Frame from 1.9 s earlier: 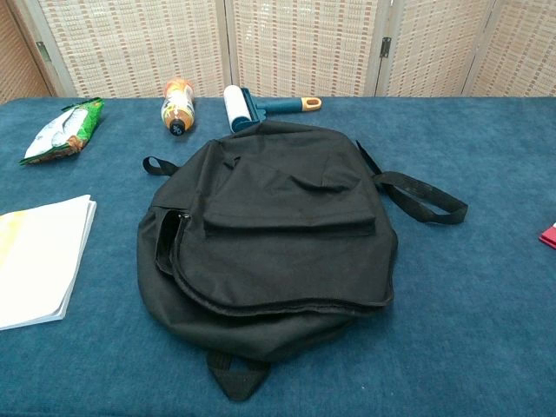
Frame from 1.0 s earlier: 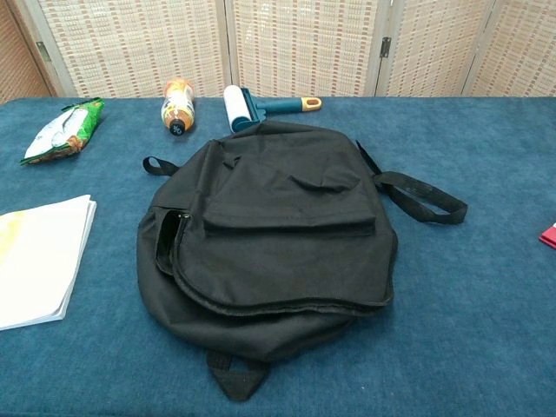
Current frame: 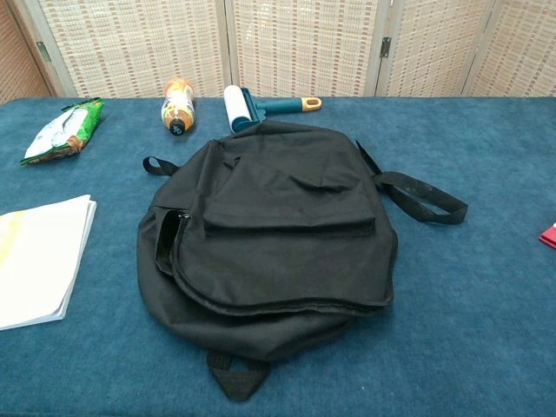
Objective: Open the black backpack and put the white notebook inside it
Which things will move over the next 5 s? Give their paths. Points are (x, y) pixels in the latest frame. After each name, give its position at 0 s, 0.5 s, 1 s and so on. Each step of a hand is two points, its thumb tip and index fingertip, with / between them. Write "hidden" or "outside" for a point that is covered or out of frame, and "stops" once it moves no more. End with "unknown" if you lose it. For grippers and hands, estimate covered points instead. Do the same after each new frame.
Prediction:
white notebook with yellow stripe: (23, 263) (50, 259) (56, 256) (68, 255) (80, 244) (77, 231) (74, 227) (61, 222) (21, 151) (31, 142) (34, 144)
left robot hand: outside (0, 291)/(30, 219) (0, 288)/(40, 217) (23, 282)/(48, 230) (53, 263)/(75, 214) (45, 244)/(60, 203) (38, 238)/(37, 211) (17, 231)/(15, 218) outside outside outside
right robot hand: outside outside outside outside outside outside outside outside outside (427, 315)/(364, 232) (364, 319)/(310, 244)

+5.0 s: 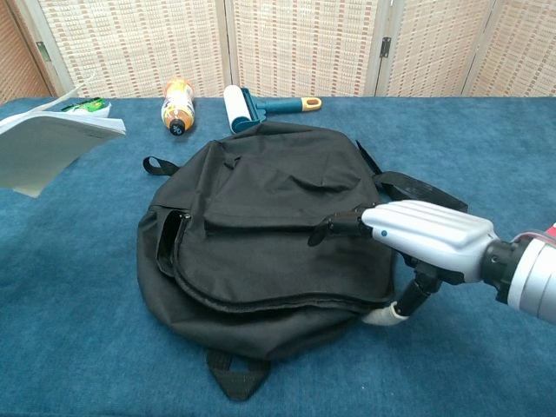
white notebook with yellow stripe: (34, 144) (35, 142) (32, 138) (39, 133) (90, 154) (187, 202) (250, 227) (243, 214) (240, 211) stops
black backpack: (268, 241) (268, 239) (264, 239) (262, 238) (260, 232) (256, 226) (250, 213) (246, 206) (240, 198) stops
left robot hand: outside outside outside outside (9, 170)/(0, 151) (90, 230)/(70, 213) (168, 242)/(149, 229) (178, 229)/(162, 218) (185, 228)/(173, 223) (192, 224)/(180, 220) (198, 223)/(204, 204)
right robot hand: (364, 319)/(310, 244) (374, 291)/(322, 218) (331, 259)/(309, 250) (297, 190)/(293, 176) (273, 125)/(268, 114) (254, 110)/(251, 97) (238, 79)/(237, 69) (233, 65)/(233, 55) (226, 53)/(227, 44) (222, 54)/(224, 44) (227, 57)/(228, 47)

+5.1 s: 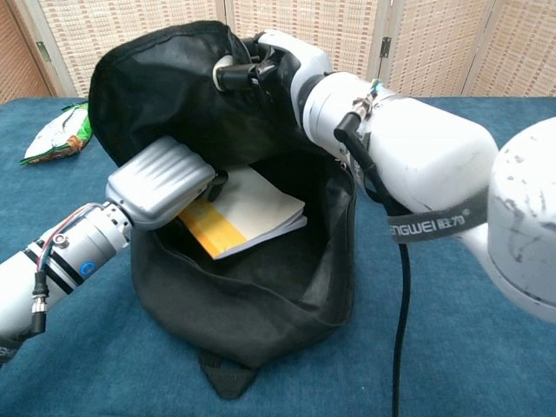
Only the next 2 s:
white notebook with yellow stripe: (238, 208) (241, 219) (239, 223) (239, 223) hidden
black backpack: (236, 198) (243, 202) (249, 215) (256, 237) (260, 238)
left robot hand: (199, 222)/(210, 201) (177, 229)/(209, 164) (117, 229)/(132, 148) (18, 215)/(24, 161) outside
right robot hand: (228, 57)/(229, 47) (242, 63)/(243, 54) (247, 91)/(246, 77) (249, 151)/(233, 115) (371, 159)/(342, 104)

